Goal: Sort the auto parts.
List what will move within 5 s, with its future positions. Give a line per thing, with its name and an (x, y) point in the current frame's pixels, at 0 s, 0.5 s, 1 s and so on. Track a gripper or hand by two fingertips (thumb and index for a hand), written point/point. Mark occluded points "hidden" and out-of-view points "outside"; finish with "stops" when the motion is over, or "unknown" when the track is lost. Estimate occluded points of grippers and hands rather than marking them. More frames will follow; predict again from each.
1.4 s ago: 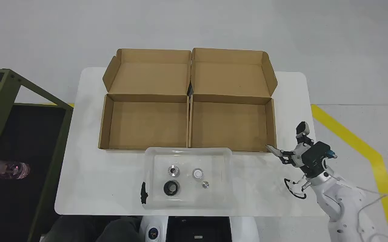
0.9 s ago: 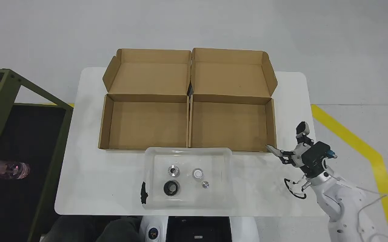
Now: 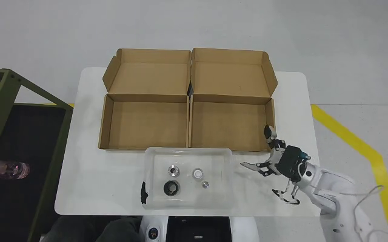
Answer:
small white bottle: (198, 174) (198, 174) (198, 174) (198, 174) (197, 174) (195, 173) (192, 172) (199, 161) (214, 139) (213, 128) (213, 116)
robot's right gripper: (240, 166)/(262, 127) (217, 186)/(229, 140) (199, 199)/(205, 153) (193, 201)/(197, 156) (191, 194)/(195, 159) (189, 179)/(191, 167) (184, 181)/(186, 167) (191, 169)/(193, 155) (210, 143)/(214, 129) (216, 129)/(221, 118) (209, 119)/(214, 108)

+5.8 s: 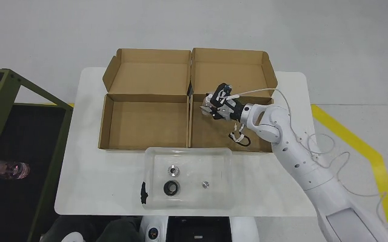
robot's right gripper: (201, 107)/(206, 98) (199, 109)/(204, 100) (198, 109)/(207, 94) (196, 109)/(205, 88) (195, 143)/(203, 112) (198, 174)/(202, 140) (199, 193)/(198, 158) (202, 195)/(201, 163) (203, 194)/(201, 167) (203, 192)/(201, 176) (198, 187)/(197, 180)

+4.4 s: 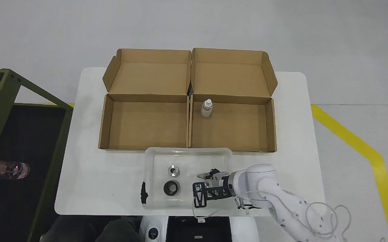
small silver metal fitting: hidden hidden hidden hidden (221, 135) (223, 127) (227, 116) hidden hidden hidden hidden
robot's right gripper: (203, 193)/(201, 175) (199, 187)/(199, 181) (191, 183)/(190, 176) (194, 168)/(194, 160) (211, 143)/(213, 136) (219, 129)/(222, 122) (223, 116)/(225, 110) (221, 114)/(223, 109) (220, 116)/(222, 111) (218, 118)/(220, 113) (215, 122)/(220, 109)

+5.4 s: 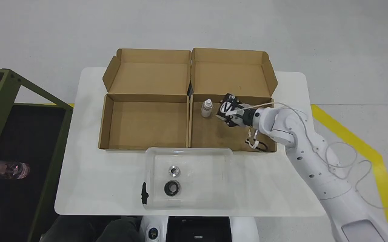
silver metal bushing: (174, 171) (174, 171) (174, 171) (174, 171) (174, 171) (174, 171) (174, 171) hidden hidden hidden (169, 161)
robot's right gripper: (216, 117)/(222, 104) (211, 125)/(216, 109) (196, 146)/(199, 128) (182, 167)/(183, 149) (176, 178)/(175, 161) (178, 177)/(177, 161) (176, 179)/(174, 162) (172, 179)/(170, 163) (172, 177)/(171, 165) (169, 178)/(167, 165) (166, 171)/(165, 158)

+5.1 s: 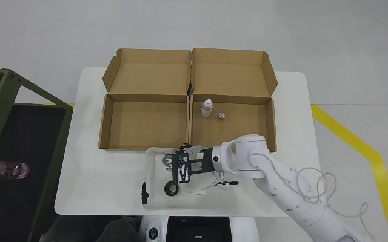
silver metal bushing: (169, 161) (179, 142) (178, 130) (175, 118) (172, 110) hidden hidden hidden hidden hidden (171, 113)
human hand: outside outside outside outside (45, 229)/(17, 240) (47, 223)/(18, 234) (47, 220)/(21, 230) (47, 220)/(21, 230) (47, 221)/(22, 231) outside outside
robot's right gripper: (167, 169)/(166, 154) (174, 151)/(175, 136) (175, 135)/(177, 121) (170, 122)/(173, 109) (167, 116)/(171, 104) (167, 116)/(170, 105) (166, 117)/(169, 106) (167, 118)/(169, 107) (165, 118)/(169, 104) (155, 116)/(158, 99) (154, 134)/(156, 116)

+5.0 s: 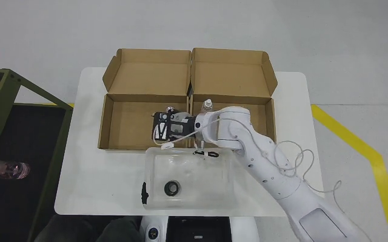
black ring: (172, 188) (172, 188) (172, 188) (172, 188) (172, 188) (171, 189) (171, 189) (171, 188) (168, 187) (165, 185) (163, 183)
robot's right gripper: (154, 134)/(156, 116) (161, 161)/(162, 142) (167, 179)/(166, 160) (171, 195)/(168, 176) (173, 197)/(170, 177) (171, 199)/(167, 178) (172, 200)/(168, 178) (173, 200)/(168, 176) (170, 201)/(165, 176) (165, 195)/(161, 177) (162, 190)/(159, 171)

